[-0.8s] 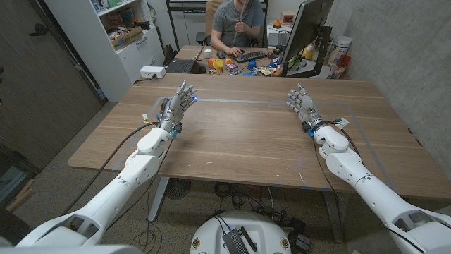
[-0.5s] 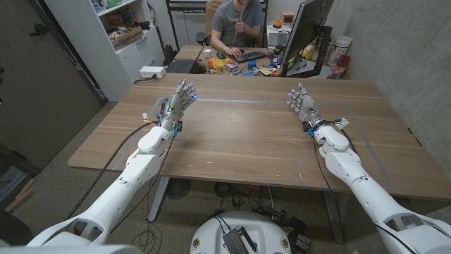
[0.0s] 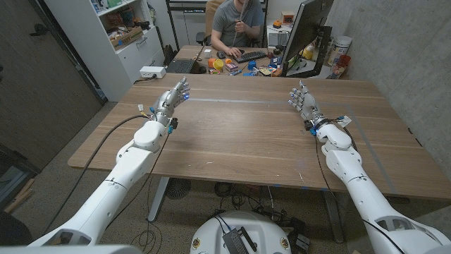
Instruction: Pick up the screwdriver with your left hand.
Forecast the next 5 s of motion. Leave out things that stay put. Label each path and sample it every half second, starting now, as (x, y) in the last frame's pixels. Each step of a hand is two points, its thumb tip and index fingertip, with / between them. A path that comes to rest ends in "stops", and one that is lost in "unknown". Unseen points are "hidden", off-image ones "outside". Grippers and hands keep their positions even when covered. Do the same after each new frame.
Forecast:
left robot hand: (185, 78)/(187, 83) (172, 77)/(169, 79) (161, 77)/(153, 76) (155, 77)/(146, 79) (152, 80)/(141, 81) (152, 83)/(138, 84) (157, 86)/(140, 85) (162, 88)/(142, 86) (164, 90)/(142, 88) (166, 93)/(141, 90) (167, 95)/(140, 93)

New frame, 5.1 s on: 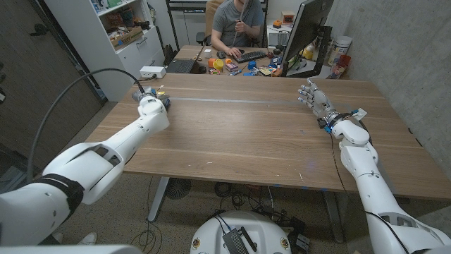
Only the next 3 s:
left robot hand: (168, 96)/(140, 93) (170, 100)/(144, 95) (169, 104)/(149, 98) (168, 104)/(153, 99) (168, 103)/(154, 99) (168, 89)/(153, 83) (167, 71)/(152, 62)
right robot hand: (308, 78)/(302, 86) (310, 78)/(304, 85) (311, 76)/(304, 84) (312, 73)/(305, 81) stops

